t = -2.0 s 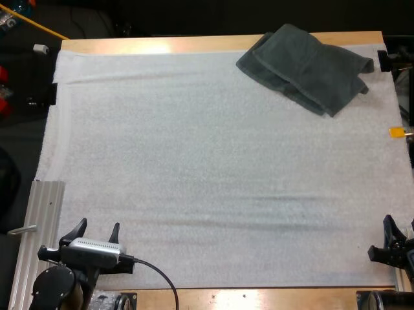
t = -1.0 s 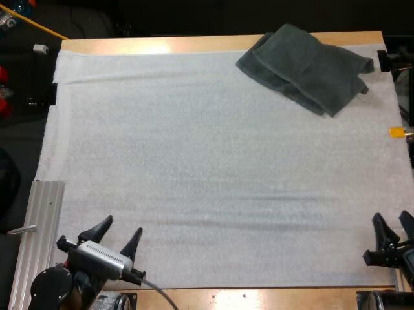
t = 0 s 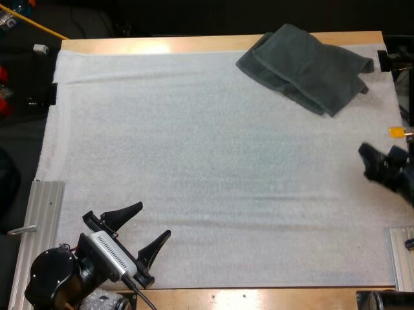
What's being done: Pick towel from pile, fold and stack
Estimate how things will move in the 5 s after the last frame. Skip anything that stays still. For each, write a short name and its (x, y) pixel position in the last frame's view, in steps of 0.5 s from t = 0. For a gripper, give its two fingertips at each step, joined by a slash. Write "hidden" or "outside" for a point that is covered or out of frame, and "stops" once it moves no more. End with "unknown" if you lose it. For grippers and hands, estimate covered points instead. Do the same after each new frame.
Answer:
dark gray towel: (310, 68) (310, 68) (310, 68) (310, 68) (308, 66) (307, 65) (325, 59) (349, 101) (282, 145) (257, 179) (248, 178)
robot's right gripper: (377, 161)/(389, 132) (383, 108)/(396, 76) (371, 92)/(382, 62) (353, 100)/(362, 74) (346, 92)/(352, 75) (346, 68)/(346, 67) (355, 39)/(356, 39) (371, 52)/(371, 52) (306, 127)/(306, 127) (234, 143)/(233, 142) (234, 171)/(211, 145)

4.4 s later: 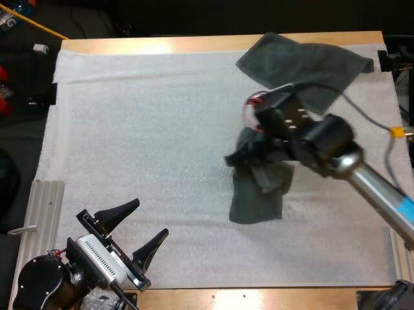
dark gray towel: (259, 179) (250, 178) (241, 178) (234, 178) stops
robot's left gripper: (154, 228)/(144, 208) (154, 228)/(144, 208) (154, 228)/(144, 208) (154, 232)/(146, 210) (155, 250)/(150, 224) (155, 260)/(151, 231) (155, 260)/(151, 231) (155, 260)/(151, 231) (155, 260)/(151, 231) (155, 260)/(151, 231) (155, 265)/(152, 236)
robot's right gripper: (247, 142)/(247, 142) (221, 166)/(200, 139) (267, 178)/(242, 156) (275, 200)/(258, 174) (268, 196)/(260, 175) (262, 193)/(258, 179) (258, 185)/(258, 185) (263, 149)/(263, 149) (279, 176)/(274, 162) (275, 203)/(271, 181) (264, 202)/(262, 179)

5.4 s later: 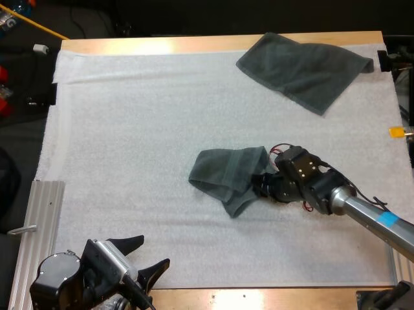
dark gray towel: (233, 176) (233, 176) (233, 176) (234, 176) (251, 162) (257, 147) (220, 166) (200, 188) stops
robot's right gripper: (263, 194)/(262, 178) (262, 196)/(260, 179) (264, 196)/(263, 180) (265, 188)/(264, 187) (270, 172)/(270, 172) (275, 111)/(275, 110) (224, 156)/(224, 155) (222, 195)/(204, 171) (242, 187)/(228, 163) (231, 189)/(220, 171) (233, 188)/(220, 171)

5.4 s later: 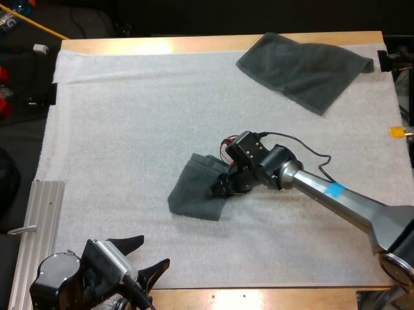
dark gray towel: (200, 188) (199, 188) (199, 187) (200, 186) (214, 164) (235, 133) (227, 157) (198, 174) (173, 178) stops
robot's left gripper: (155, 265)/(152, 236) (155, 265)/(152, 236) (155, 265)/(152, 236) (155, 265)/(152, 236) (155, 265)/(152, 236) (155, 265)/(152, 236) (155, 265)/(152, 236) (155, 265)/(152, 236) (155, 265)/(152, 236) (153, 265)/(151, 235) (122, 262)/(119, 233)
robot's right gripper: (230, 190)/(219, 175) (234, 185)/(223, 170) (233, 189)/(221, 174) (226, 178)/(223, 175) (224, 151)/(224, 151) (242, 64)/(242, 63) (211, 137)/(211, 136) (159, 150)/(159, 150) (205, 169)/(177, 149) (218, 195)/(199, 179) (204, 210)/(190, 190)

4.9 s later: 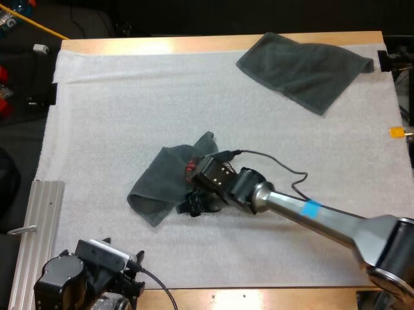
dark gray towel: (173, 178) (173, 178) (173, 178) (173, 177) (193, 184) (218, 197) (223, 199) stops
robot's left gripper: (127, 262)/(124, 232) (121, 265)/(118, 235) (121, 265)/(118, 235) (121, 265)/(118, 235) (121, 265)/(118, 235) (128, 256)/(125, 228) (135, 258)/(134, 229) (140, 250)/(140, 219) (140, 249)/(141, 218) (140, 249)/(141, 218) (148, 246)/(151, 215)
robot's right gripper: (204, 208)/(190, 188) (191, 207)/(181, 184) (185, 193)/(182, 184) (177, 170)/(177, 169) (227, 188)/(227, 187) (277, 221)/(262, 209) (299, 233)/(279, 211) (297, 250)/(283, 226) (291, 241)/(287, 224) (284, 239)/(281, 225) (282, 228)/(282, 227)

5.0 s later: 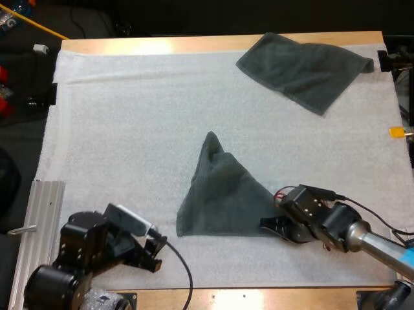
dark gray towel: (223, 199) (223, 199) (224, 199) (225, 199) (226, 199) (233, 197) (233, 227) (226, 212) (226, 198) (227, 188) (228, 185)
robot's left gripper: (148, 246)/(151, 215) (167, 236)/(174, 205) (178, 239)/(184, 216) (189, 240)/(194, 219) (189, 228)/(189, 227) (175, 204)/(175, 203) (178, 225)/(178, 224) (190, 182)/(190, 181) (189, 161)/(189, 160) (186, 155)/(186, 127) (182, 154)/(183, 124)
robot's right gripper: (282, 228)/(282, 227) (283, 228)/(283, 226) (283, 227)/(283, 226) (283, 227)/(283, 226) (287, 223)/(286, 221) (291, 181)/(291, 180) (293, 223)/(292, 222) (275, 167)/(274, 166) (273, 148)/(273, 147) (271, 137)/(277, 116) (287, 144)/(288, 115)

